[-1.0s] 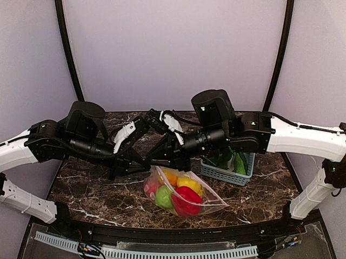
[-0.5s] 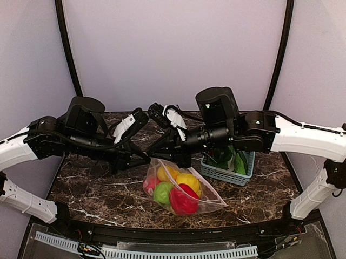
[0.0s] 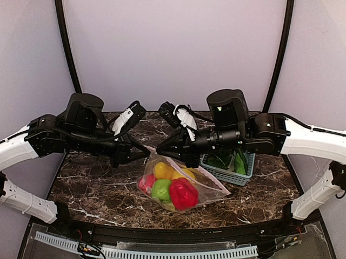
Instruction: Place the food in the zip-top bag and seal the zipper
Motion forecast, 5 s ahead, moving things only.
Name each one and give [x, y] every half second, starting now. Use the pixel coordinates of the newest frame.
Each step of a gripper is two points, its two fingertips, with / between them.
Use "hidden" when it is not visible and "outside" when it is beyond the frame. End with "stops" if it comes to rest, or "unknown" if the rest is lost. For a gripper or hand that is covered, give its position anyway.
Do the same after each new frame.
clear zip-top bag filled with toy produce: [178, 183] [176, 180] [172, 174] [168, 171] [166, 169] [163, 167] [159, 164] [156, 162] [154, 161] [152, 157] [154, 163]
left gripper: [150, 152]/[150, 154] [147, 147]/[147, 150] [143, 140]/[142, 142] [140, 136]/[139, 138] [137, 133]/[136, 135] [134, 130]/[134, 132] [130, 128]/[130, 130] [127, 127]/[127, 129] [124, 127]/[124, 129] stops
right gripper: [157, 149]/[158, 152] [165, 149]/[166, 152] [173, 150]/[175, 152] [181, 151]/[182, 154] [185, 152]/[186, 155] [188, 153]/[189, 156] [190, 154]/[191, 157] [191, 155]/[192, 157] [191, 153]/[192, 156] [187, 146]/[188, 149] [182, 140]/[184, 143]

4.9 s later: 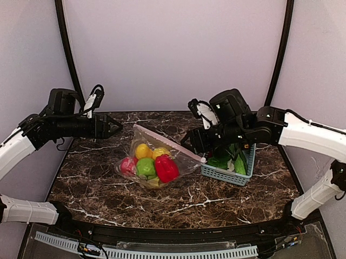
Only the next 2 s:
clear zip-top bag filled with toy produce: [155, 159] [148, 192] [142, 211] stops
left gripper: [123, 126]/[122, 128] [121, 123]/[121, 126] [102, 128]/[101, 130] [89, 130]/[89, 133] [75, 132]/[76, 135]
right gripper: [181, 141]/[182, 145] [196, 128]/[197, 131] [230, 131]/[230, 133] [244, 132]/[245, 135] [257, 134]/[258, 137]

